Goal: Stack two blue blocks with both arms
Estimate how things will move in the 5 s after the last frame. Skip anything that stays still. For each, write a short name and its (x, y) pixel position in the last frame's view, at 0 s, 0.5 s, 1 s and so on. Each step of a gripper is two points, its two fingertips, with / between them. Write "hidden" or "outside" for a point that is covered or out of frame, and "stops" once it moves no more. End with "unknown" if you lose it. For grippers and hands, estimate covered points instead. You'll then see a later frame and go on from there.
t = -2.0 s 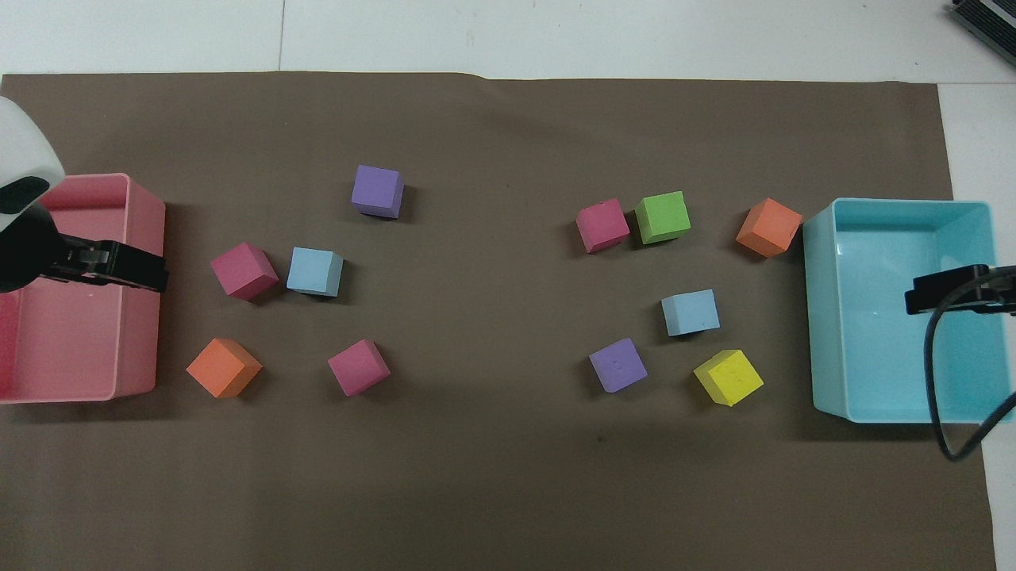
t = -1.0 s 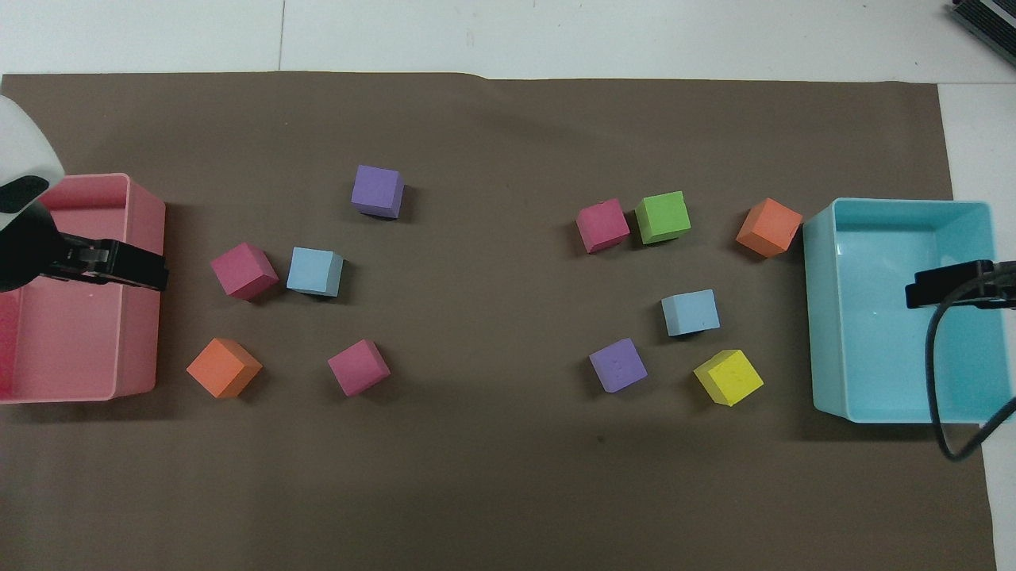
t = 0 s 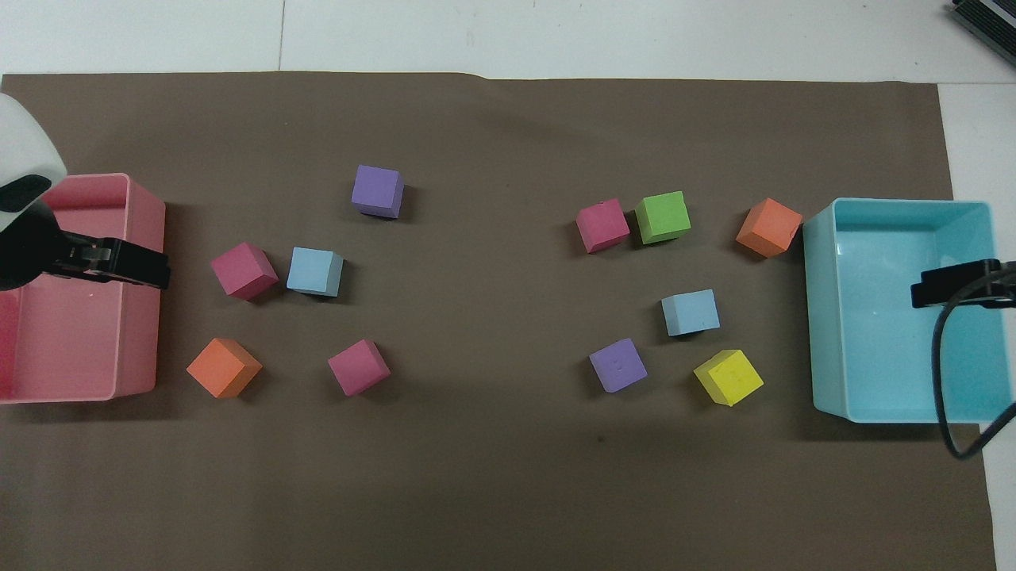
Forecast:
light blue block: (691, 312) (691, 312) (691, 312) (691, 312) (691, 312) (691, 312) (691, 311) (693, 297) (697, 268) (617, 266) hidden
robot's right gripper: outside/(921, 296) (1005, 295)/(909, 295) (877, 268)/(797, 276) (779, 281)/(717, 300) (739, 296)/(688, 321) (718, 303)/(670, 324) (707, 313)/(665, 334) (709, 298)/(677, 312) (715, 281)/(680, 289) (636, 284)/(599, 294) (550, 287)/(515, 294)

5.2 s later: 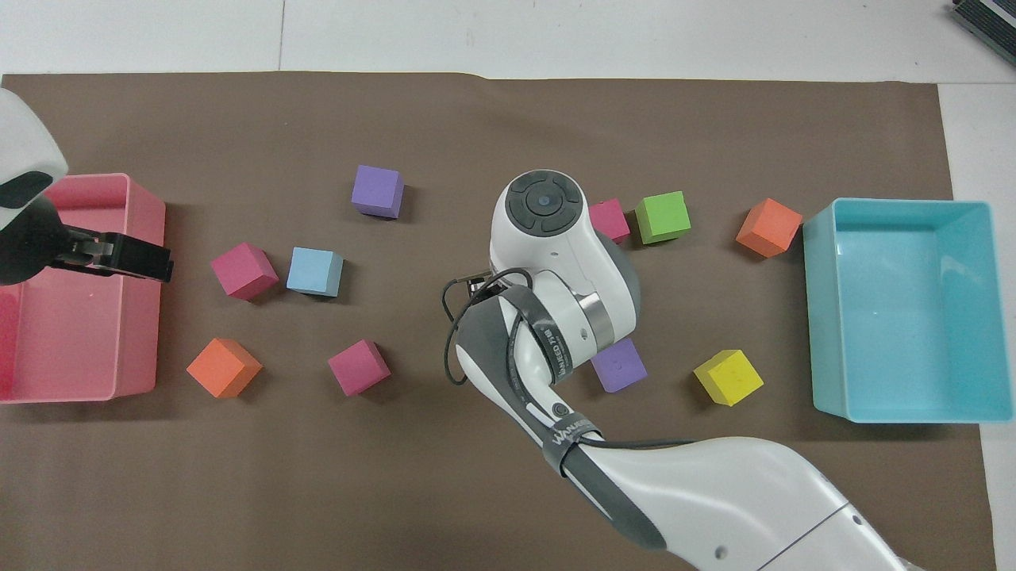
robot's left gripper: (161, 269)/(69, 259) (163, 269)/(71, 259) (166, 269)/(74, 259) (167, 270)/(75, 259) (182, 264)/(93, 252) (237, 262)/(158, 249) (263, 260)/(191, 248) (308, 254)/(246, 243) (326, 249)/(268, 240) (331, 266)/(276, 257) (338, 276)/(283, 268)
robot's right gripper: (533, 291)/(498, 298) (509, 294)/(475, 302) (507, 291)/(474, 302) (508, 295)/(475, 305) (519, 287)/(467, 305) (531, 261)/(474, 278) (577, 263)/(518, 265) (575, 271)/(534, 270) (548, 283)/(539, 281) (538, 285)/(538, 285) (532, 290)/(531, 290)

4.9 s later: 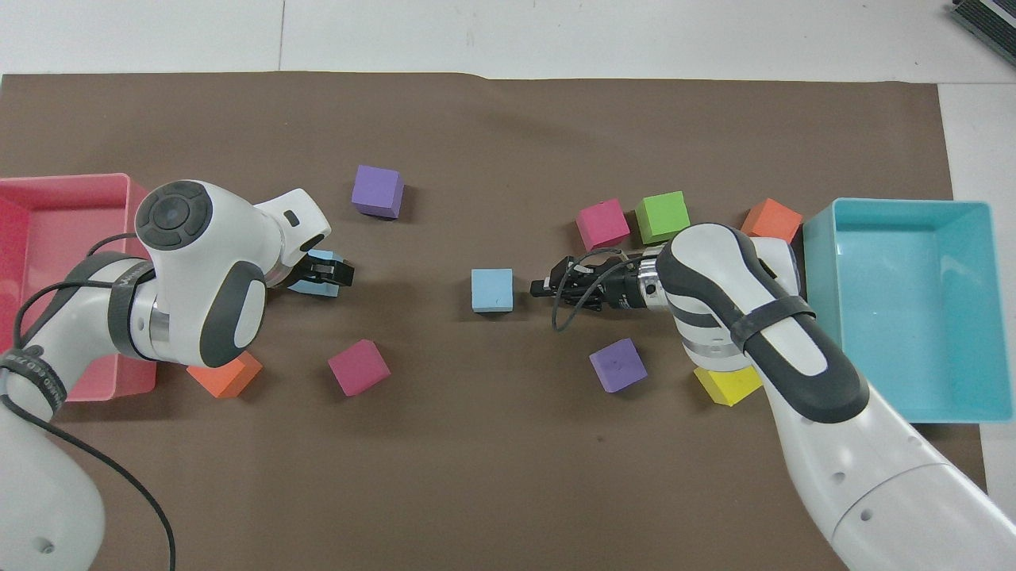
light blue block: (316, 271) (316, 271) (311, 267) (305, 262) (378, 270) (441, 276) hidden hidden hidden hidden hidden
robot's left gripper: (338, 275)/(283, 267) (338, 277)/(284, 270) (329, 279)/(296, 275) (323, 266)/(285, 265) (399, 275)/(361, 277) (461, 279)/(422, 281) (504, 287)/(468, 289) stops

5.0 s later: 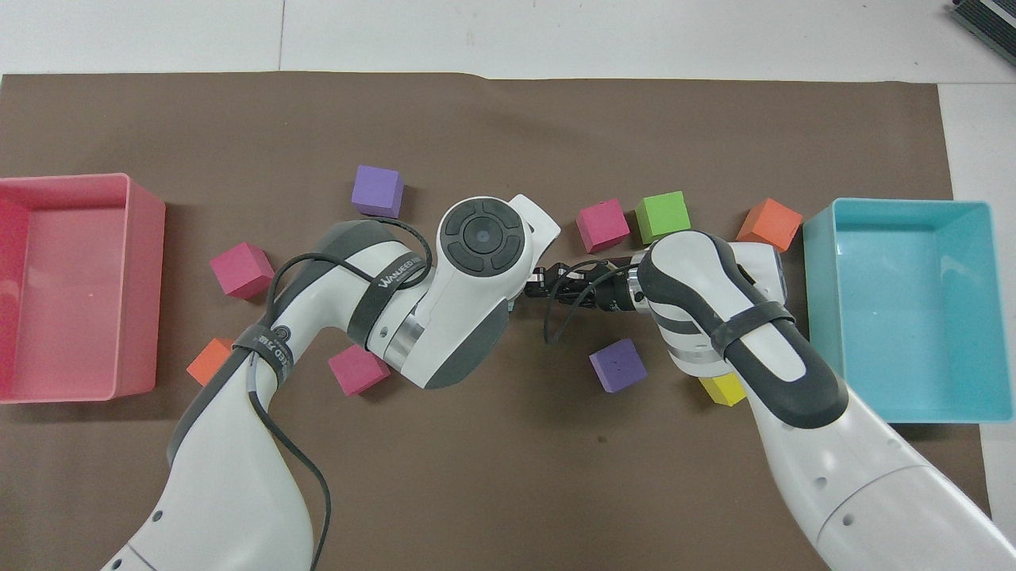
robot's left gripper: (508, 286)/(472, 287) (508, 286)/(472, 288) (507, 287)/(471, 289) (513, 287)/(466, 289) (521, 282)/(461, 285) (508, 270)/(443, 275) (418, 296)/(345, 300) (331, 302)/(254, 301) (245, 256)/(161, 262) (184, 228)/(95, 218) (169, 259)/(77, 247)
robot's right gripper: (527, 290)/(527, 290) (527, 290)/(527, 290) (527, 290)/(527, 290) (527, 290)/(527, 290) (528, 289)/(528, 289) (532, 284)/(532, 283) (549, 268)/(540, 262) (615, 263)/(579, 246) (702, 258)/(649, 255) (802, 239)/(736, 243) (870, 259)/(792, 259)

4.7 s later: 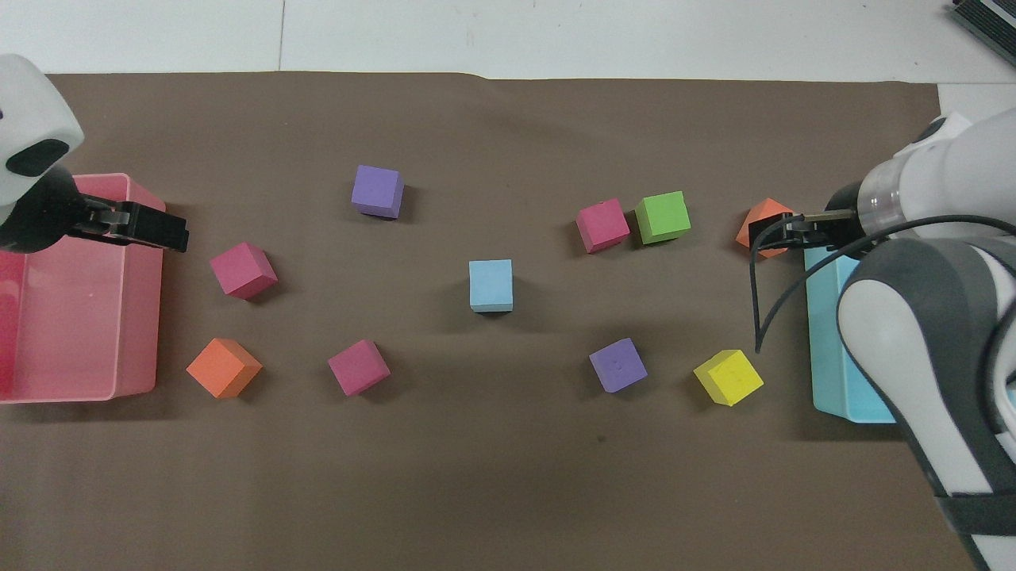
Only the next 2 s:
robot's left gripper: (177, 238)/(87, 227) (169, 265)/(77, 253) (173, 284)/(81, 271) (172, 278)/(80, 266) (170, 271)/(78, 259)
robot's right gripper: (823, 240)/(753, 241) (916, 270)/(832, 269) (990, 290)/(896, 287) (1014, 298)/(918, 296) (1014, 299)/(919, 298)

